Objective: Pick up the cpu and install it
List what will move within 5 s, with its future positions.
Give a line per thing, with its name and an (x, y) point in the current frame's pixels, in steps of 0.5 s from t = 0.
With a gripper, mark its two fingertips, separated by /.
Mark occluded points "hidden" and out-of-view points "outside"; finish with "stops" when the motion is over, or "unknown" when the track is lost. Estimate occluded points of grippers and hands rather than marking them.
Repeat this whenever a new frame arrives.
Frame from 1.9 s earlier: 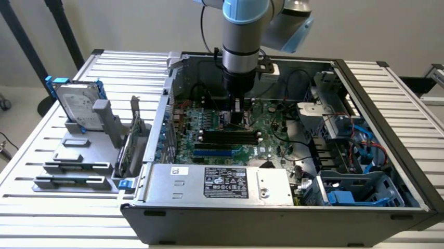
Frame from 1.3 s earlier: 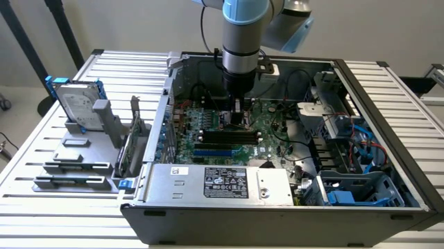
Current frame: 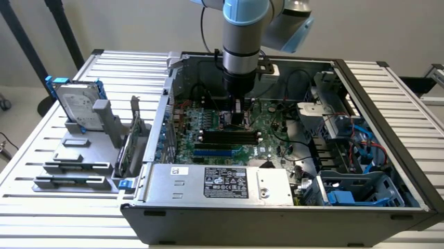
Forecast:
gripper: (234, 129)/(234, 117) (234, 129)/(234, 117) (234, 129)/(233, 117) (234, 129)/(233, 118) (234, 130)/(233, 116) (234, 128)/(233, 114) (234, 125)/(233, 111) (231, 122)/(231, 108) (227, 121)/(226, 107) (221, 118)/(221, 108) (216, 115)/(216, 110)

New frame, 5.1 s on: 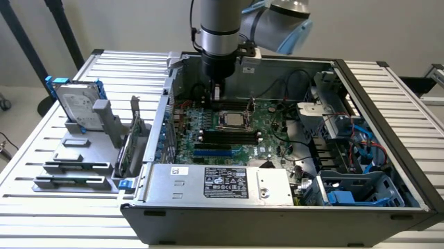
gripper: (216, 114)/(216, 111) (215, 112)/(215, 112) (215, 112)/(215, 112) (215, 112)/(215, 112) (215, 112)/(215, 112) (217, 108)/(217, 108) (224, 102)/(224, 102) (233, 96)/(233, 96) (242, 94)/(242, 94) (251, 95)/(251, 95) (259, 99)/(259, 98)

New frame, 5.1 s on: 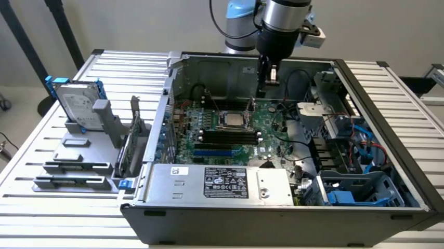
metal CPU socket load plate: (249, 113) (249, 113) (249, 113) (249, 113) (247, 114) (243, 115) (240, 117) (237, 119) stops
gripper: (259, 99)/(259, 99) (259, 102)/(259, 102) (259, 105)/(259, 104) (260, 106)/(260, 106) (259, 106)/(259, 106) (253, 106)/(253, 106) (246, 105)/(246, 105) (239, 106)/(239, 106) (233, 107)/(233, 106) (228, 107)/(228, 107) (220, 108)/(220, 108)

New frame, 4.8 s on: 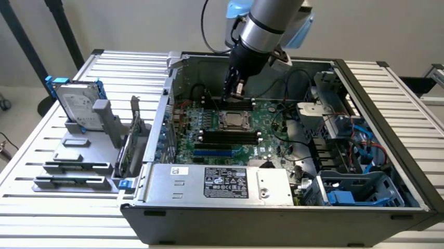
gripper: (223, 108)/(223, 108) (217, 108)/(217, 108) (216, 108)/(216, 108) (216, 108)/(216, 108) (216, 108)/(216, 108) (210, 108)/(210, 108) (204, 107)/(204, 107) stops

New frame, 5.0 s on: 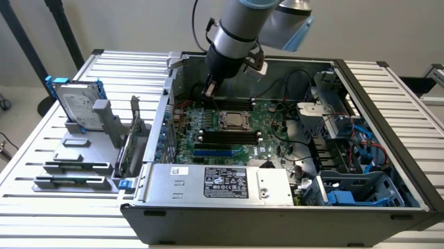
gripper: (206, 104)/(206, 104) (206, 104)/(206, 103) (206, 101)/(206, 101) (206, 99)/(206, 99) (205, 98)/(205, 98) (203, 97)/(203, 97) (205, 97)/(205, 97) (206, 97)/(206, 97) (207, 96)/(207, 96) stops

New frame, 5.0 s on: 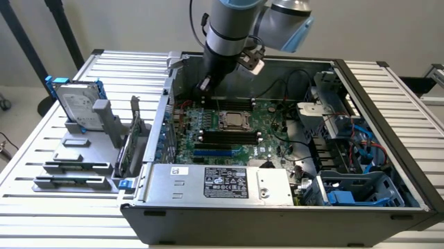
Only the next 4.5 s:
thin metal socket lever: (218, 100) (220, 100) (222, 101) (226, 102) stops
gripper: (211, 96)/(211, 96) (215, 97)/(215, 97) (220, 97)/(220, 97) (223, 98)/(223, 98) (223, 100)/(224, 100) (223, 102)/(223, 101) (222, 104)/(222, 104) (221, 106)/(221, 106) stops

